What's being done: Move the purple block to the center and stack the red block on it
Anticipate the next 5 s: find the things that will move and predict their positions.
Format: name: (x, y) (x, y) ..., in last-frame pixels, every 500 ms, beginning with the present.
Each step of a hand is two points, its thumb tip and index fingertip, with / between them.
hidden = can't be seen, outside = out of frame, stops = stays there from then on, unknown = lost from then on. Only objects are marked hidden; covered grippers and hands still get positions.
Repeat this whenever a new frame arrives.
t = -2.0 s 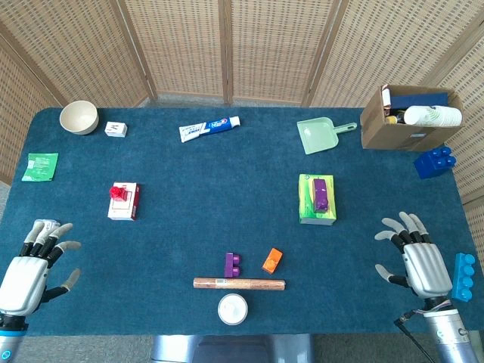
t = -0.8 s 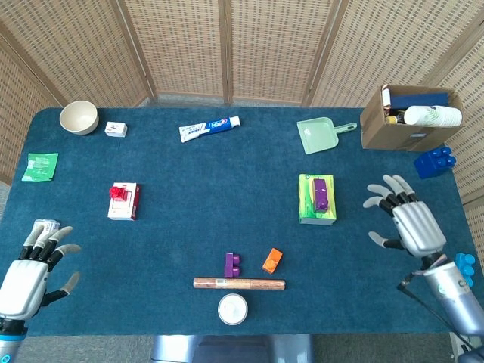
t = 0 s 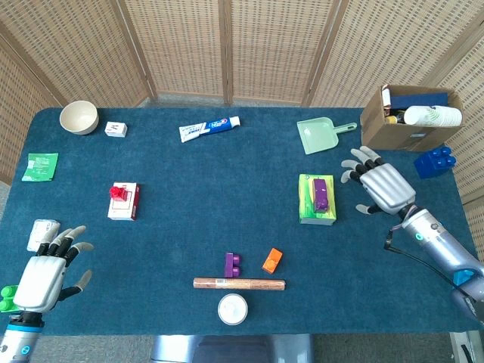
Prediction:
purple block: (321, 195) (321, 195) (321, 195) (321, 195) (321, 195) (322, 198) (321, 200) (313, 205) (293, 214) (269, 216) (250, 216)
left hand: (91, 271)/(93, 247) (89, 272)/(92, 248) (88, 272)/(90, 249) (87, 272)/(88, 249) (86, 271)/(87, 248) (84, 271)/(86, 248) (83, 271)/(84, 248) (82, 272)/(83, 248) (79, 273)/(80, 250) (73, 276)/(75, 252) (70, 277)/(71, 254)
right hand: (356, 206)/(343, 181) (341, 203)/(324, 181) (330, 203)/(312, 182) (329, 202)/(308, 186) (328, 201)/(307, 188) (329, 200)/(311, 193) (328, 201)/(311, 195) (321, 207)/(303, 202) (301, 216)/(284, 212) (277, 219)/(259, 214) (258, 219)/(240, 213)

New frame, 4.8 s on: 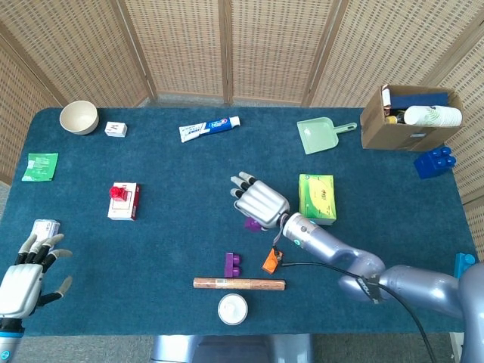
purple block: (256, 216) (240, 216) (233, 216) stops
left hand: (71, 277)/(72, 253) (68, 278)/(69, 255) (65, 280)/(66, 257) (64, 281)/(65, 258) (64, 282)/(65, 259) (64, 281)/(65, 258) (68, 280)/(69, 256) (72, 272)/(76, 247) (75, 263)/(82, 235) (77, 249)/(85, 217) (87, 228)/(91, 198)
right hand: (265, 219)/(247, 213) (248, 219)/(231, 214) (242, 219)/(225, 214) (242, 219)/(226, 214) (243, 219)/(227, 214) (244, 219)/(225, 211) (247, 218)/(215, 201) (294, 201)/(277, 183) (342, 190)/(339, 172) (391, 204)/(395, 190) (411, 222)/(416, 208)

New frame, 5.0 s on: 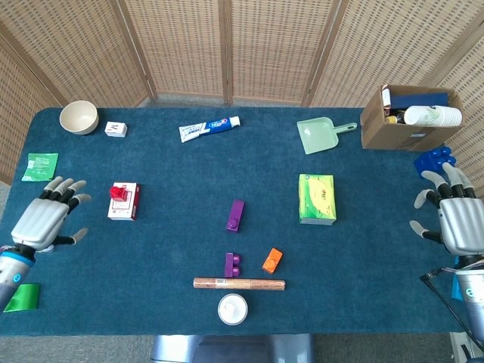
red block: (118, 194) (118, 194) (118, 194) (118, 194) (118, 194) (119, 194) (125, 195) (155, 207) (195, 217) (221, 219) (229, 219)
left hand: (87, 228)/(91, 198) (101, 207)/(101, 180) (111, 204)/(111, 182) (114, 204)/(115, 184) (117, 203)/(119, 186) (118, 202)/(122, 187) (124, 201)/(127, 187) (153, 213)/(158, 199) (192, 223)/(199, 210) (217, 225)/(225, 212) (225, 226)/(233, 212)
right hand: (411, 222)/(416, 208) (414, 225)/(420, 210) (418, 225)/(424, 212) (424, 227)/(431, 213) (429, 228)/(437, 214) (431, 230)/(438, 216) (431, 231)/(439, 217) (426, 234)/(433, 218) (422, 239)/(428, 212) (427, 242)/(433, 209) (433, 245)/(439, 212)

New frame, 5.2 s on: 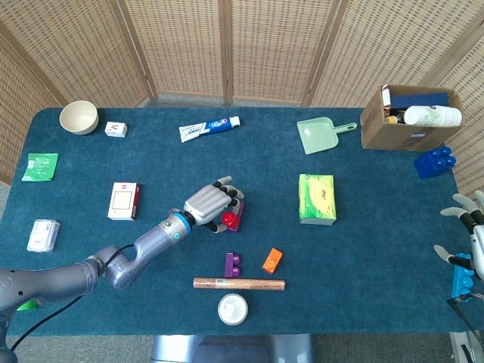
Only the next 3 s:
left hand: (227, 226)/(234, 213) (231, 225)/(240, 213) (232, 225)/(241, 213) (230, 224)/(243, 208) (222, 218)/(247, 182) (123, 223)/(134, 185) (39, 260)/(35, 219)
right hand: (434, 246)/(441, 213) (437, 249)/(444, 216) (439, 250)/(446, 217) (440, 250)/(448, 217) (443, 246)/(452, 213) (419, 240)/(423, 207) (404, 249)/(405, 216)

